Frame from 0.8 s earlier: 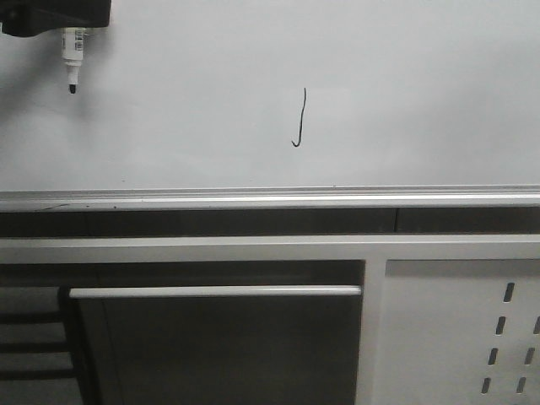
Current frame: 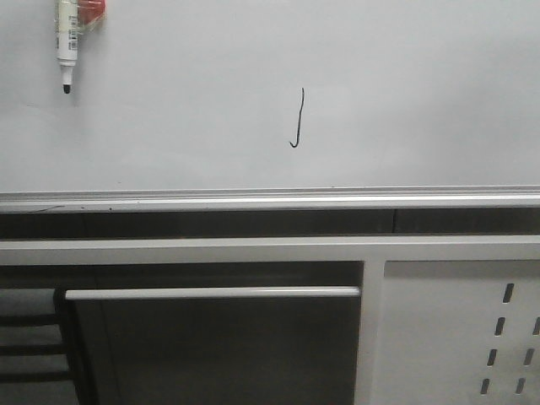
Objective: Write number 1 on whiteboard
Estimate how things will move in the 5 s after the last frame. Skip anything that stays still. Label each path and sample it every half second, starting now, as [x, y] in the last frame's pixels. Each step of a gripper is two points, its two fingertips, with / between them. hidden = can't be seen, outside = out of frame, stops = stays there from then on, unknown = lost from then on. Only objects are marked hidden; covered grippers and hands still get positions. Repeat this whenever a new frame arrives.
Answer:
robot's left gripper: outside outside outside outside outside outside [24, 191]/[24, 191] [19, 237]/[19, 237] [19, 237]/[19, 237] [21, 237]/[21, 237] [6, 122]/[6, 122]

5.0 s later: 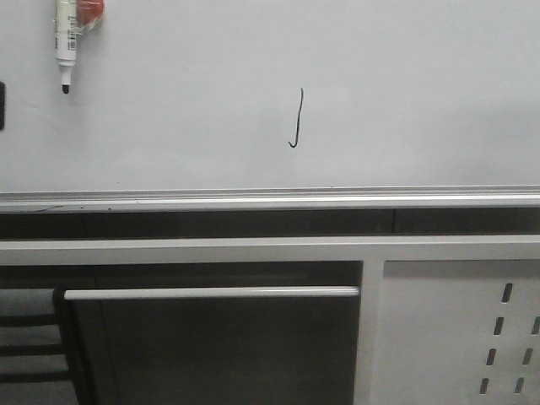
robot's left gripper: [6, 122]/[6, 122] outside stops

